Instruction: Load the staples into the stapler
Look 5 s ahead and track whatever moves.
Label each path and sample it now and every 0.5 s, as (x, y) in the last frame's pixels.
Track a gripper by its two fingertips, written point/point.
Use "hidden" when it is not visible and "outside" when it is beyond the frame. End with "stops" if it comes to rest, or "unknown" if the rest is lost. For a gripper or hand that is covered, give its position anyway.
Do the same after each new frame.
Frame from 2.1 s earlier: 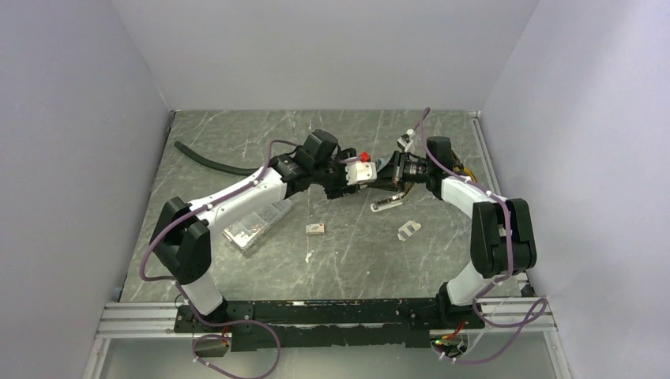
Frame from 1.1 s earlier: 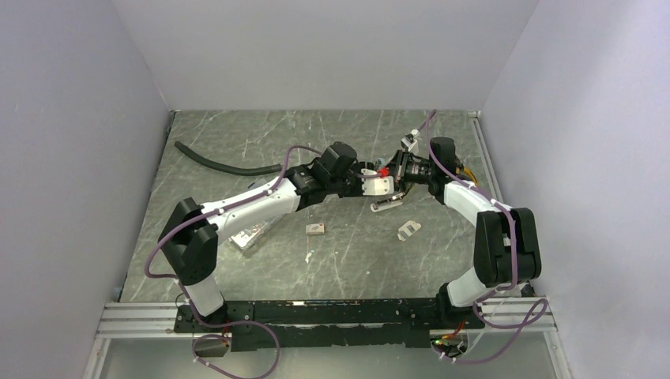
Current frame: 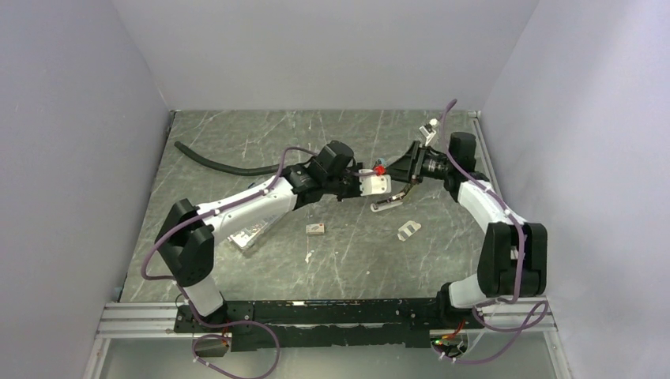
robot's left gripper: (362, 184)/(362, 185) (365, 196)/(365, 197) (372, 205)/(372, 206) (373, 206)/(373, 207) (372, 206)/(372, 207) (372, 206)/(372, 208) (369, 202)/(370, 213) (345, 171)/(350, 185) (338, 169)/(345, 182) stops
robot's right gripper: (381, 172)/(384, 174) (388, 184)/(393, 174) (374, 200)/(376, 190) (374, 201)/(376, 194) (374, 203)/(374, 199) (373, 203)/(374, 202) (374, 204)/(374, 203) (378, 201)/(379, 200) stops

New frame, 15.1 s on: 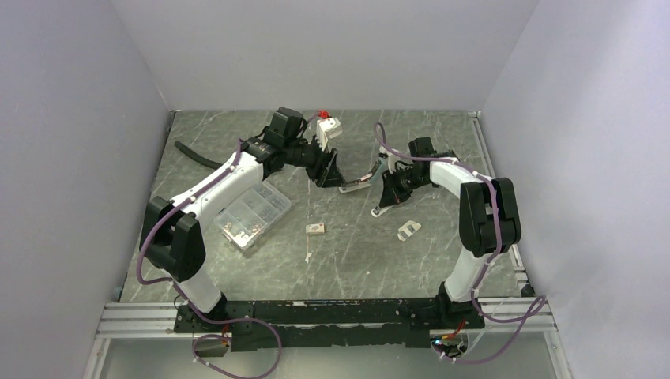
robot's left gripper: (339, 171)/(346, 183) (338, 171)/(346, 183) (338, 171)/(345, 183) (338, 170)/(345, 183) (338, 170)/(345, 182) (338, 170)/(345, 182) (328, 165)/(340, 183) (323, 189)/(328, 211) stops
robot's right gripper: (381, 206)/(381, 205) (380, 206)/(381, 205) (380, 206)/(381, 205) (380, 206)/(382, 204) (381, 205)/(383, 204) (382, 203)/(384, 201) (382, 190)/(390, 183) (390, 212)/(398, 203) (407, 228)/(414, 221) (407, 230)/(411, 225) (404, 233)/(408, 229)

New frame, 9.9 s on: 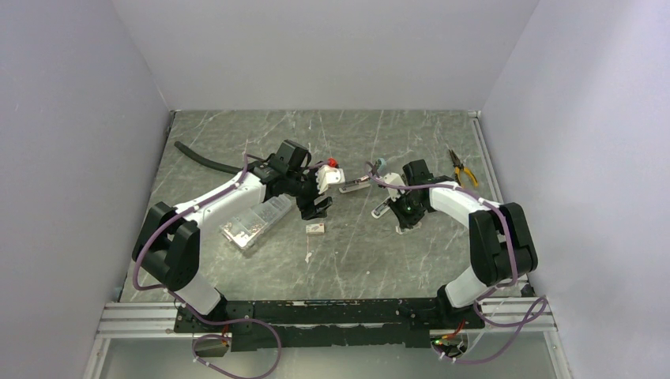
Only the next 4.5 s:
robot's left gripper: (323, 193)/(326, 215) (322, 192)/(326, 215) (322, 192)/(326, 215) (327, 189)/(331, 212) (354, 194)/(350, 217) (356, 206)/(349, 223) (351, 221)/(345, 229) (353, 218)/(350, 223) stops
robot's right gripper: (402, 226)/(404, 224) (402, 226)/(404, 224) (402, 223)/(402, 223) (397, 215)/(397, 215) (360, 207)/(360, 207) (347, 211)/(347, 211) stops

